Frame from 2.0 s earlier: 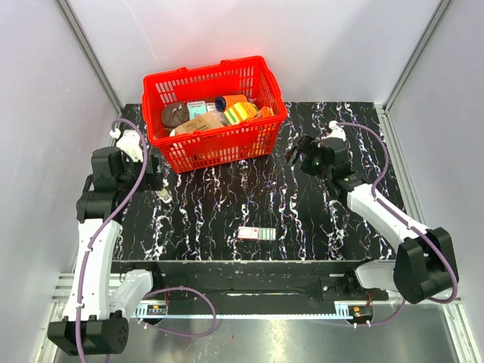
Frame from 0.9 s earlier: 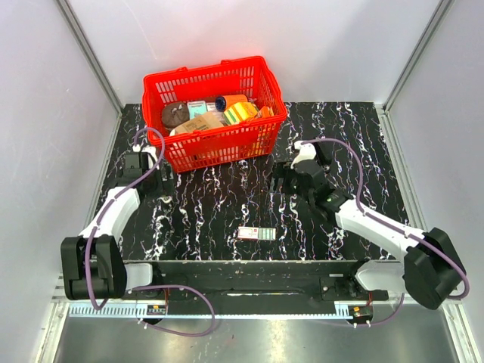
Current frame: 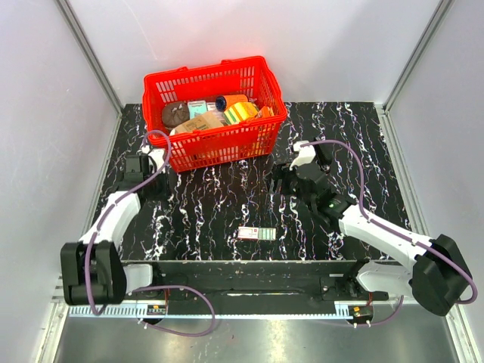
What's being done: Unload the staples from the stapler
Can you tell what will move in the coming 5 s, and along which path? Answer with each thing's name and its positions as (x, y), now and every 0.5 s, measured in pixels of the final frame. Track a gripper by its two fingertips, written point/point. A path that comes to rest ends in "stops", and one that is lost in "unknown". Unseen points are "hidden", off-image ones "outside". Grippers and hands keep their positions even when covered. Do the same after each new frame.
robot's left gripper: (168, 194)/(171, 194) (159, 185)/(181, 196) (158, 181)/(172, 201) (161, 184)/(169, 204) (163, 190)/(164, 192) (178, 197)/(180, 207) (157, 183)/(163, 202) (159, 179)/(165, 196) (162, 190)/(164, 197) (187, 212)/(187, 222) (181, 189)/(187, 213)
robot's right gripper: (265, 177)/(284, 174) (263, 184)/(284, 179) (259, 188)/(280, 181) (259, 186)/(279, 180) (260, 187)/(279, 181) (261, 188)/(279, 182) (261, 188)/(280, 182) (258, 191)/(276, 184) (255, 194)/(272, 188) (252, 194)/(268, 188) (236, 199)/(256, 189)

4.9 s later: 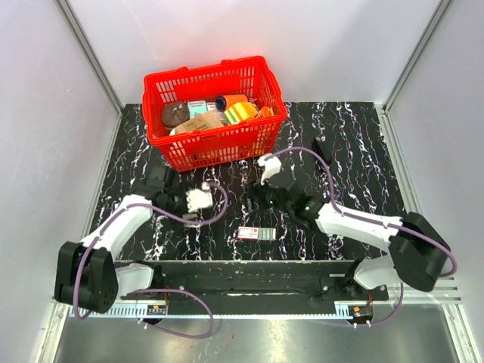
beige stapler: (184, 220) (184, 220) (184, 220) (183, 221) (181, 219) (177, 192) (179, 185) (178, 187) stops
robot's left gripper: (185, 199)/(188, 223) (140, 166)/(162, 182) (138, 180)/(161, 188) (138, 187)/(159, 193) (138, 194)/(159, 199) (139, 193)/(162, 199) (146, 205)/(165, 214) (155, 200)/(171, 212) (162, 203)/(171, 213) (164, 205)/(168, 209) (159, 201)/(161, 202)
robot's right gripper: (241, 198)/(259, 189) (194, 216)/(210, 199) (189, 228)/(200, 209) (188, 229)/(194, 215) (188, 223)/(191, 217) (184, 198)/(191, 194) (184, 194)/(191, 191) (184, 194)/(191, 193) (181, 199)/(187, 198) (180, 200)/(185, 200) (183, 206)/(188, 205)

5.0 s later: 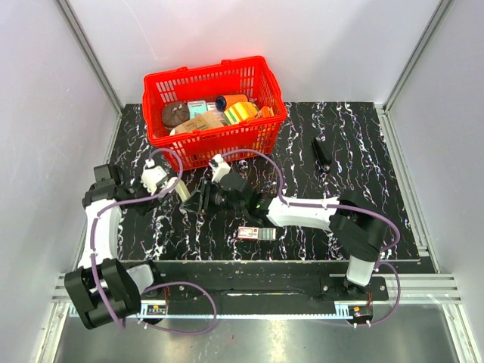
beige stapler: (177, 190) (183, 197) (187, 200) (192, 196) (195, 201) (191, 214) stops
robot's left gripper: (159, 201)/(161, 202) (160, 195)/(161, 196) (158, 190)/(159, 191) (179, 203)/(187, 219) (145, 165)/(168, 179) (142, 166)/(166, 177) (141, 171)/(165, 180) (141, 174)/(165, 184) (143, 179)/(166, 190) (145, 186)/(168, 197) (146, 188)/(168, 199)
robot's right gripper: (183, 206)/(188, 206) (188, 215)/(194, 212) (189, 219)/(194, 216) (190, 209)/(196, 207) (197, 215)/(204, 213) (196, 227)/(203, 224) (191, 228)/(211, 219) (217, 176)/(241, 170) (308, 147)/(332, 151) (315, 149)/(338, 152) (315, 154)/(331, 156)

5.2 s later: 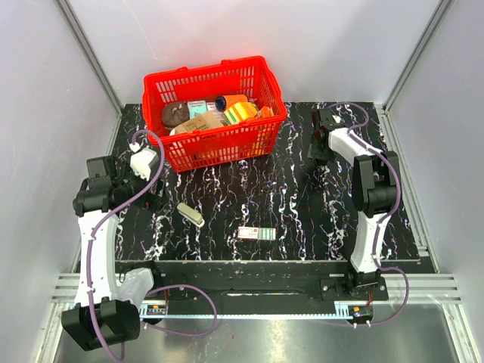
black stapler: (320, 154) (312, 158) (312, 158) (302, 164) (278, 180) (263, 194) (259, 194) (257, 192) (255, 193) (253, 195) (254, 197)
robot's left gripper: (146, 188)/(168, 199) (148, 193)/(170, 204) (147, 193)/(170, 205) (147, 194)/(170, 206) (146, 195)/(169, 208) (146, 196)/(169, 208) (146, 196)/(169, 209) (146, 196)/(169, 209) (155, 195)/(176, 208) (175, 189)/(193, 204) (171, 187)/(191, 202)
robot's right gripper: (314, 159)/(327, 161) (310, 160)/(317, 161) (310, 161)/(318, 162) (307, 165)/(314, 166) (275, 186)/(282, 186) (260, 199)/(267, 198) (256, 200)/(266, 199) (256, 200)/(265, 198) (256, 199)/(263, 198) (252, 194)/(259, 193) (253, 198)/(261, 198)

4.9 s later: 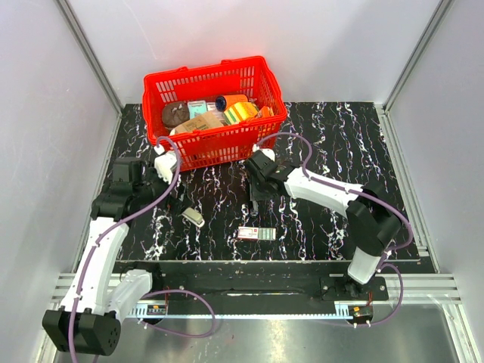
black stapler: (254, 197) (255, 194) (254, 194) (254, 194) (252, 194) (245, 193) (238, 191) (235, 187) (235, 183) stops
robot's left gripper: (172, 188)/(192, 202) (167, 188)/(188, 201) (162, 185)/(185, 199) (158, 180)/(182, 192) (163, 177)/(186, 189) (187, 178)/(209, 191) (202, 183)/(221, 197) (204, 185)/(223, 200) (216, 191)/(230, 206) (222, 196)/(234, 211) (227, 202)/(230, 206)
robot's right gripper: (253, 198)/(261, 197) (253, 197)/(260, 196) (252, 196)/(260, 196) (253, 196)/(260, 196) (252, 196)/(259, 196) (246, 195)/(254, 195) (242, 192)/(249, 192) (240, 190)/(247, 191) (238, 185)/(246, 186) (238, 185)/(245, 187) (237, 188)/(244, 189)

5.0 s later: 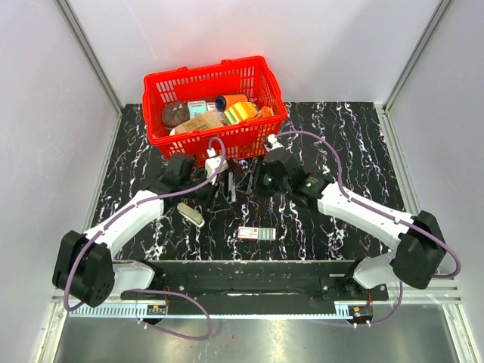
black stapler: (234, 181) (235, 181) (235, 181) (236, 180) (237, 180) (241, 181) (245, 185) (247, 188) (249, 189) (270, 168) (274, 168)
robot's left gripper: (227, 202)/(231, 207) (223, 203)/(227, 206) (220, 201)/(222, 204) (217, 200)/(220, 203) (211, 193)/(214, 197) (213, 190)/(215, 194) (216, 189)/(218, 194) (219, 186)/(220, 191) (219, 187)/(220, 192) (248, 183)/(249, 188) (256, 192)/(259, 202)
robot's right gripper: (237, 188)/(244, 189) (238, 189)/(244, 190) (241, 192)/(248, 193) (241, 193)/(248, 194) (246, 196)/(252, 196) (254, 199)/(262, 199) (263, 206)/(270, 206) (269, 206)/(277, 205) (273, 208)/(282, 206) (261, 189)/(269, 189) (269, 191)/(277, 192)

